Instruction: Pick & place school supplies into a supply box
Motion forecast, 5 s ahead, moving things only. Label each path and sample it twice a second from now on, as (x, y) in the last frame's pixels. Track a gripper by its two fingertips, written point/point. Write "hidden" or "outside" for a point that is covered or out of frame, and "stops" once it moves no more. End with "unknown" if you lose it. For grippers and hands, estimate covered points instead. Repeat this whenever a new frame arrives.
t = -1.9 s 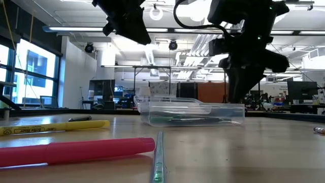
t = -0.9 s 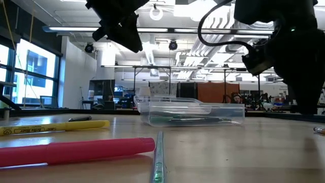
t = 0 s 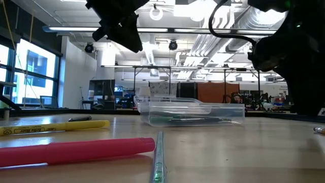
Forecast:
robot's left gripper: (138, 51)/(143, 49) (138, 51)/(143, 49) (138, 51)/(143, 49) (138, 51)/(143, 49) (138, 51)/(142, 49) (138, 51)/(142, 49) (138, 51)/(143, 49) (137, 52)/(142, 50) (103, 75)/(109, 75) (81, 104)/(88, 103) (82, 116)/(90, 116)
robot's right gripper: (303, 115)/(310, 116) (304, 116)/(313, 117) (307, 118)/(317, 119) (316, 133)/outside (323, 134)/outside (310, 132)/(310, 132) (315, 133)/(316, 133) (305, 126)/(308, 127) (288, 101)/(290, 103) (283, 100)/(284, 101) (280, 100)/(281, 100)

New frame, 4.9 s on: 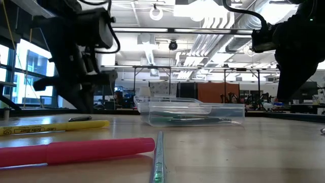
black marker: (80, 119) (79, 119) (78, 119) (79, 117) (81, 114) hidden hidden (182, 114) (185, 117) stops
robot's left gripper: (86, 111)/(93, 111) (81, 123)/(88, 123) (80, 126)/(88, 126) (88, 125)/(91, 125) (105, 90)/(107, 89) (177, 56)/(179, 55) (196, 97)/(199, 95) (197, 95)/(207, 90) (202, 68)/(209, 62) (195, 52)/(201, 45) (193, 55)/(200, 47)
robot's right gripper: (280, 99)/(281, 100) (281, 100)/(282, 101) (284, 100)/(284, 100) (286, 97)/(285, 98) (265, 89)/(266, 90) (260, 86)/(261, 87) (257, 84)/(258, 85) (252, 81)/(253, 82) (267, 88)/(264, 88) outside outside

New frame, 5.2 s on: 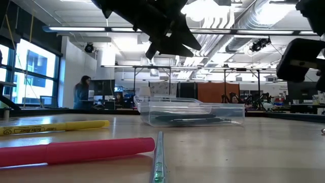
orange pencil: (323, 131) (323, 131) (323, 131) (323, 131) (323, 131) (321, 132) (322, 133) (316, 113) (220, 76) (172, 102) (167, 106)
green crayon: hidden hidden hidden hidden hidden hidden hidden (246, 142) (206, 136) (178, 133) (177, 133)
robot's left gripper: (192, 55)/(200, 47) (195, 50)/(202, 42) (195, 50)/(202, 42) (195, 50)/(202, 42) (195, 50)/(202, 42) (195, 50)/(202, 42) (195, 50)/(202, 42) (195, 50)/(202, 42) (188, 35)/(194, 26) (176, 17)/(182, 9) (173, 25)/(178, 16)
robot's right gripper: outside outside outside outside outside outside outside outside (208, 72)/(208, 72) (192, 107)/(192, 107) (196, 112)/(194, 111)

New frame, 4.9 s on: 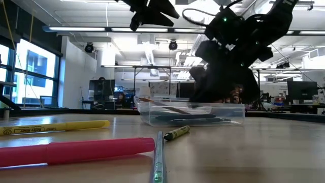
black marker: (185, 117) (185, 117) (185, 117) (185, 117) (185, 117) (186, 117) (196, 119) (199, 119) stops
orange pencil: (167, 106) (167, 106) (167, 106) (167, 106) (168, 107) (175, 109) (184, 114) stops
robot's left gripper: (173, 24)/(179, 16) (172, 26)/(178, 17) (172, 26)/(178, 17) (172, 26)/(178, 17) (172, 26)/(178, 18) (172, 27)/(177, 19) (171, 28)/(177, 19) (168, 33)/(173, 24) (127, 61)/(132, 52) (132, 63)/(137, 53) (111, 37)/(116, 25)
robot's right gripper: (190, 106)/(188, 105) (184, 99)/(182, 98) (177, 86)/(175, 85) (173, 92)/(170, 90) (161, 102)/(159, 100) (170, 111)/(169, 111) (185, 121)/(184, 121) (181, 117)/(178, 116) (184, 69)/(180, 69) (207, 53)/(201, 56) (231, 27)/(212, 31)

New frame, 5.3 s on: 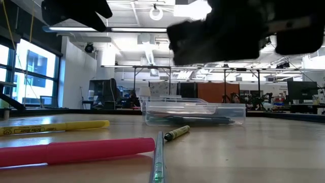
black marker: (199, 119) (199, 119) (199, 119) (199, 119) (200, 119) (200, 119) (200, 119) (205, 120) stops
robot's right gripper: (194, 57)/(180, 58) (177, 108)/(166, 107) (177, 112)/(167, 111) (181, 115)/(171, 114) (181, 129)/(170, 127) (186, 140)/(175, 138) (192, 149)/(187, 148) (203, 163)/(198, 161) (196, 138)/(185, 133) (212, 125)/(202, 120) (204, 126)/(194, 122)

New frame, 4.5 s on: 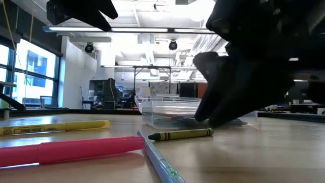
green crayon: (181, 135) (182, 135) (184, 135) (190, 124) (197, 84) (204, 106) (204, 110) (204, 115) (204, 118) stops
robot's left gripper: (108, 29)/(114, 15) (108, 29)/(114, 15) (108, 29)/(114, 15) (108, 29)/(114, 16) (108, 29)/(114, 15) (108, 29)/(114, 15) (89, 29)/(94, 14) (58, 39)/(58, 24) (74, 100)/(80, 98) (87, 127)/(95, 128) (92, 131)/(100, 133)
robot's right gripper: (212, 125)/(202, 120) (204, 126)/(194, 122) (209, 149)/(203, 145) (219, 137)/(218, 136) (209, 80)/(208, 80) (214, 105)/(211, 104) (205, 92)/(202, 90) (205, 91)/(202, 90) stops

